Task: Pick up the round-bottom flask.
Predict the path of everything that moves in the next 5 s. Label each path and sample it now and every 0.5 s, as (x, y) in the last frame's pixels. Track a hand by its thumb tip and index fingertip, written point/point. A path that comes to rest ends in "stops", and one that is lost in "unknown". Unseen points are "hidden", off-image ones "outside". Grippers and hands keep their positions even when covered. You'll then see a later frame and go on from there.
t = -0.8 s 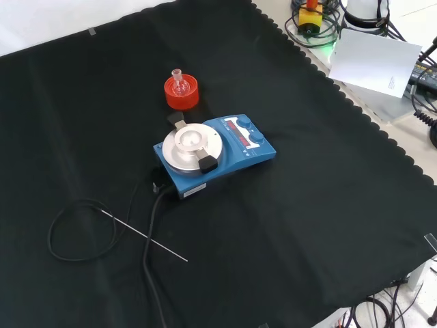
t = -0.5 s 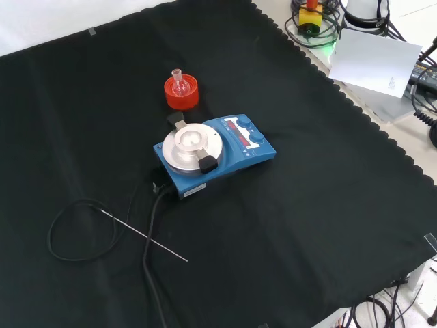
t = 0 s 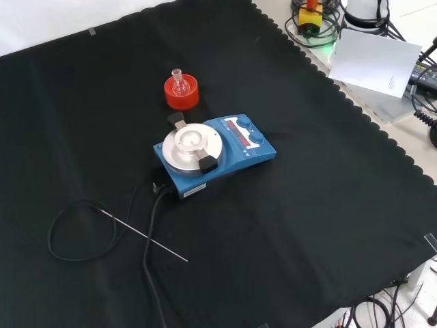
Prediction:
white five-fingered robot hand: outside outside outside outside (175, 26)/(145, 18) (183, 44)/(151, 37) (190, 63)/(160, 57) (192, 72)/(165, 66) (189, 72)/(161, 66) (188, 78)/(161, 71) (188, 80)/(163, 75)

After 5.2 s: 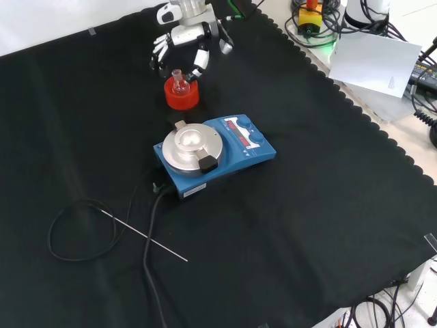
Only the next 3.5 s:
round-bottom glass flask: (180, 85) (180, 85) (180, 85) (180, 85) (180, 85) (179, 82) (175, 74) (173, 68)
white five-fingered robot hand: (187, 80)/(164, 74) (186, 77)/(164, 72) (184, 74)/(163, 70) (186, 78)/(165, 73) (187, 81)/(166, 73) (185, 76)/(169, 70) (181, 69)/(166, 64) (180, 64)/(165, 59)

